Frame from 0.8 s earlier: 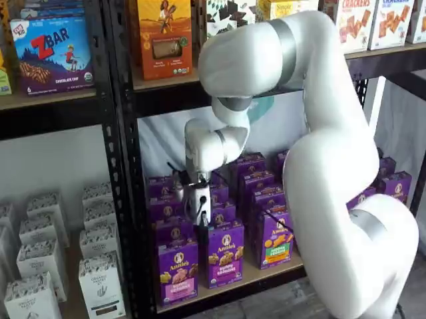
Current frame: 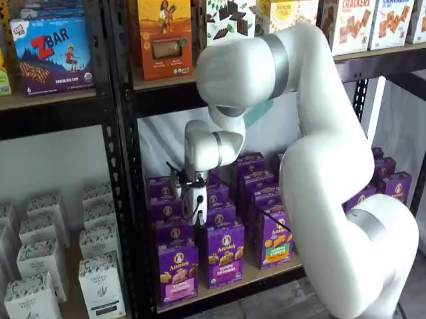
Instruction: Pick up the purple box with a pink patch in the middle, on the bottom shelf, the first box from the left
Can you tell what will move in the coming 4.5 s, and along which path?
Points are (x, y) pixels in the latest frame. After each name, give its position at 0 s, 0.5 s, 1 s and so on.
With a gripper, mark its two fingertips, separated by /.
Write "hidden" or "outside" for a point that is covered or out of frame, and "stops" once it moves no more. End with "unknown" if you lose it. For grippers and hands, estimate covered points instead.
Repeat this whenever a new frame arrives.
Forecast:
purple box with pink patch: (178, 272) (178, 272) (178, 272) (178, 272) (178, 272) (178, 273) (179, 274) (181, 275) (187, 277) (194, 280)
robot gripper: (199, 243)/(194, 232) (193, 253)/(189, 243) (190, 261)/(186, 251) (189, 264)/(185, 254) (189, 266)/(185, 256) (189, 266)/(186, 258) (190, 265)/(187, 259) (191, 264)/(188, 258) (197, 264)/(194, 259) (204, 265)/(201, 260)

